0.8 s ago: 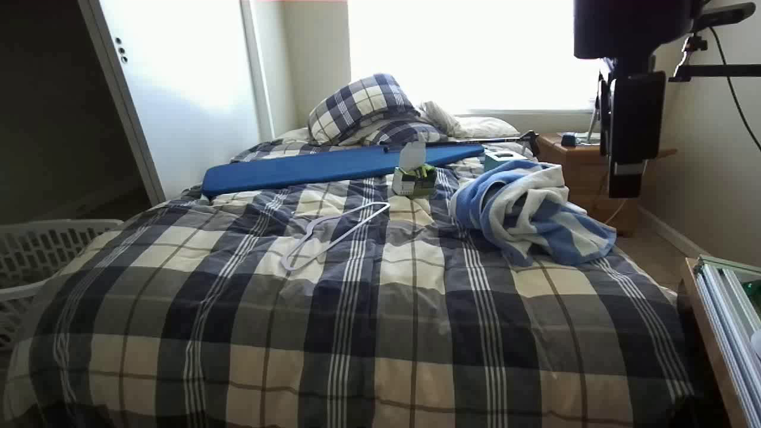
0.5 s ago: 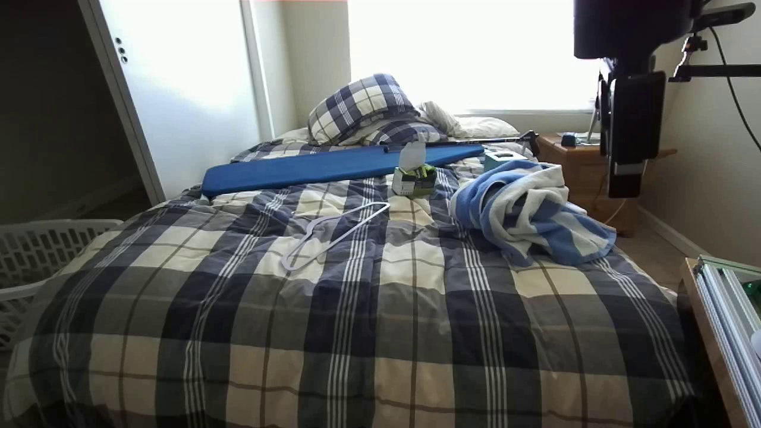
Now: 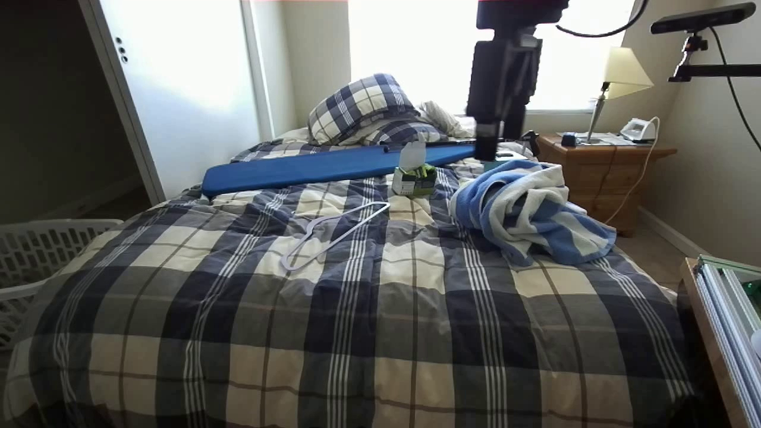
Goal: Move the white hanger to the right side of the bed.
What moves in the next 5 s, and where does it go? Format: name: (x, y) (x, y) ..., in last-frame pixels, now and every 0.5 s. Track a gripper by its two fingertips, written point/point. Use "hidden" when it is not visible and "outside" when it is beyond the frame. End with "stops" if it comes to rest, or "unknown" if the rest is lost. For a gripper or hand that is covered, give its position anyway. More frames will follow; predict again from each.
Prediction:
gripper: (509, 138)/(484, 158) (411, 155)/(366, 156) (382, 203)/(339, 197) (373, 212)/(331, 203) (368, 209)/(329, 199) (348, 223)/(313, 214) (349, 236)/(319, 226) (354, 249)/(333, 242) (353, 249)/(328, 242) (352, 252)/(339, 249) (359, 249)/(355, 249)

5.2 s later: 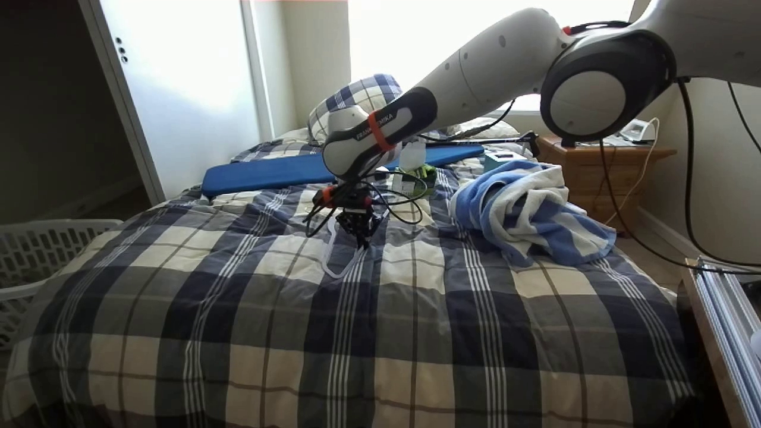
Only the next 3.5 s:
white clothes hanger: (348, 235) (370, 229) (396, 228) (408, 228) stops
gripper: (365, 248)/(361, 247) (385, 241)/(381, 240) (421, 236)/(417, 237) (441, 226)/(423, 230) (448, 205)/(417, 210) (466, 168)/(432, 170) (492, 148)/(457, 147) (493, 148)/(458, 147)

